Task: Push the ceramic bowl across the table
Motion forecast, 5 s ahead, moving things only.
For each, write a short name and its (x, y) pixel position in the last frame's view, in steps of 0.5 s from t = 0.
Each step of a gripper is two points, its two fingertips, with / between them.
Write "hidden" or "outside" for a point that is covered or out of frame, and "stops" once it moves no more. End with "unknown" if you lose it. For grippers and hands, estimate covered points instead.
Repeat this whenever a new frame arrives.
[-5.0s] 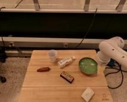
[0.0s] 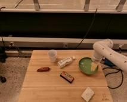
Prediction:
robot's right gripper: (92, 69)/(91, 58) (91, 69)/(91, 57) (90, 69)/(90, 57) (90, 69)/(90, 57) (89, 68)/(90, 57) (88, 68)/(89, 57) (87, 68)/(88, 57) (87, 67)/(88, 56) (86, 66)/(88, 56) (86, 66)/(87, 56) (85, 66)/(87, 55)

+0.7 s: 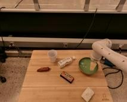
robot's right gripper: (91, 69)/(91, 57) (90, 69)/(90, 57) (89, 69)/(90, 57) (89, 68)/(90, 57) (88, 68)/(89, 57) (87, 67)/(88, 56) (86, 67)/(88, 56) (86, 66)/(88, 56) (85, 66)/(87, 55) stops

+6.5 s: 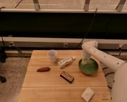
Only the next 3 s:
green ceramic bowl: (88, 66) (87, 65) (84, 64) (81, 65) (77, 66) (74, 67) (72, 69)
white plastic bottle: (66, 62) (66, 62) (66, 62) (65, 62) (64, 61) (63, 61) (63, 61)
robot's right gripper: (82, 64)/(82, 63) (79, 64)/(79, 63) (76, 64)/(76, 63) (73, 65)/(72, 65) (69, 68)/(69, 67) (66, 70)/(66, 70) (65, 73)/(64, 72)

